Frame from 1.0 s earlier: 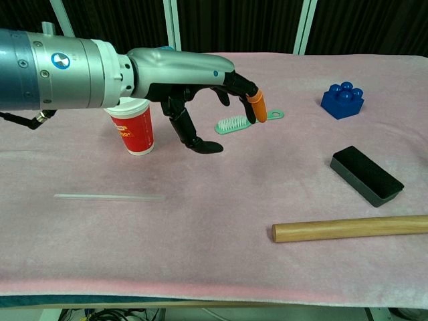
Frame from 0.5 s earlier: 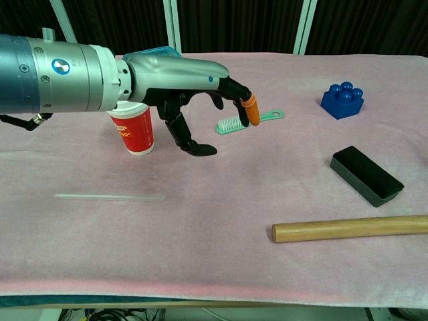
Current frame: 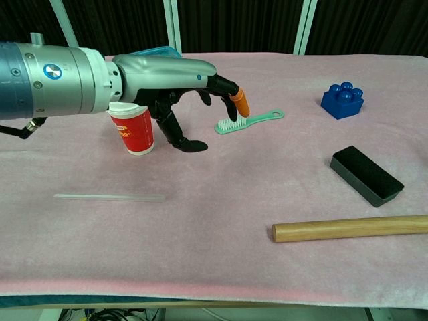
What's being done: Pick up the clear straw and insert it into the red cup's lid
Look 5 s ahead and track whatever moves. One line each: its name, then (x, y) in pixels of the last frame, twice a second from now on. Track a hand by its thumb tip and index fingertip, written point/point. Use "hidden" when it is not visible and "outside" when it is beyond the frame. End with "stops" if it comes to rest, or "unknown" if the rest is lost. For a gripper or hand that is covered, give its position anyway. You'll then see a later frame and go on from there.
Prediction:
clear plastic straw: (110, 197) (110, 197) (110, 197) (110, 197) (110, 197) (112, 191) (118, 180) (127, 179) (159, 159) (213, 140) (229, 51)
five-fingered robot hand: (207, 147)/(246, 116) (154, 189)/(186, 163) (150, 201)/(174, 182) (149, 200)/(164, 187) (147, 201)/(158, 191) (147, 202)/(155, 195) (151, 202)/(158, 197) (163, 202)/(169, 197) (197, 179)/(203, 172) (249, 140)/(253, 131) (251, 3)/(254, 0)

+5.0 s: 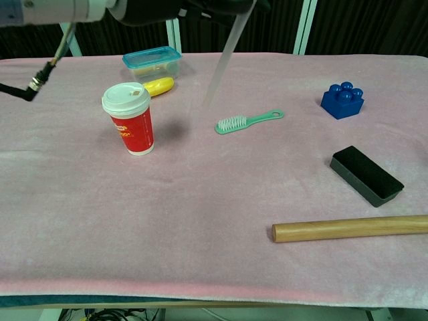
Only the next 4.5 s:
clear plastic straw: (229, 51) (167, 21) (116, 19) (119, 32) (126, 39) (129, 49) (127, 60) (127, 79) (136, 102) (136, 101)
five-fingered robot hand: (251, 3)/(254, 0) outside outside outside (118, 0)/(120, 0) (122, 0)/(124, 0) (119, 7)/(121, 1) (118, 25)/(128, 17) (115, 30)/(144, 15) (102, 27)/(134, 1)

